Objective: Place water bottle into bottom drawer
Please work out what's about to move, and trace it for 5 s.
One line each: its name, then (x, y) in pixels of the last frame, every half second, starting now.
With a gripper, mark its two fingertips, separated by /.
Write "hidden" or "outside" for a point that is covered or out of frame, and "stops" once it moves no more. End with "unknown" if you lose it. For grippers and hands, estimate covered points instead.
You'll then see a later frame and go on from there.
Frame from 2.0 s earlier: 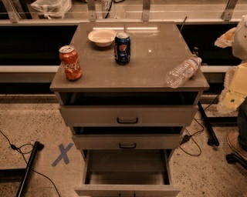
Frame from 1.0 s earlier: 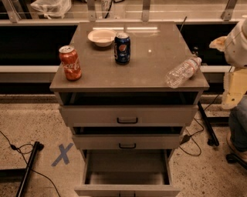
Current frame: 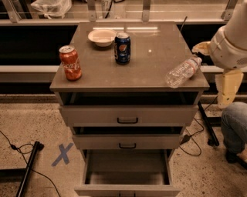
clear plastic water bottle: (183, 72) (183, 72) (183, 72) (183, 72) (183, 72) (188, 74) (192, 76) (199, 70) (214, 56) (228, 41) (230, 40)
robot gripper with yellow fingers: (193, 50)/(222, 107) (181, 46)/(221, 93) (172, 41)/(219, 76) (170, 45)/(218, 74) (172, 52)/(219, 78) (178, 62)/(210, 81) (183, 71)/(201, 83) (191, 64)/(207, 80) (206, 48)/(220, 68) (222, 33)/(233, 55) (225, 30)/(232, 54)

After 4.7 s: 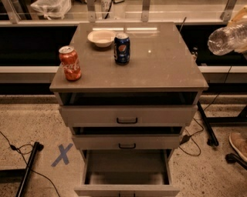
clear plastic water bottle: (233, 37) (228, 41) (224, 53) (221, 68) (205, 84) (182, 100) (159, 116) (157, 122) (152, 139) (150, 138) (147, 143)
robot gripper with yellow fingers: (228, 28)/(237, 51) (223, 32)/(230, 55) (221, 43)/(226, 68) (219, 58)/(223, 84) (203, 74)/(207, 99) (181, 90)/(183, 113) (159, 106)/(159, 127) (157, 112)/(157, 133) (152, 130)/(151, 149) (150, 129)/(149, 148) (148, 136)/(146, 153)

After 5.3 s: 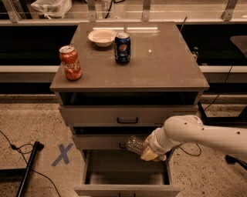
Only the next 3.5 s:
clear plastic water bottle: (145, 149) (146, 151) (147, 157) (148, 164) (149, 171) (147, 174) (145, 172) (146, 172)
robot gripper with yellow fingers: (146, 142)/(143, 159) (146, 144)/(144, 161) (147, 150)/(144, 166) (149, 157)/(145, 173) (151, 164)/(146, 179) (147, 167)/(144, 181) (146, 166)/(142, 179) (146, 165)/(142, 180)

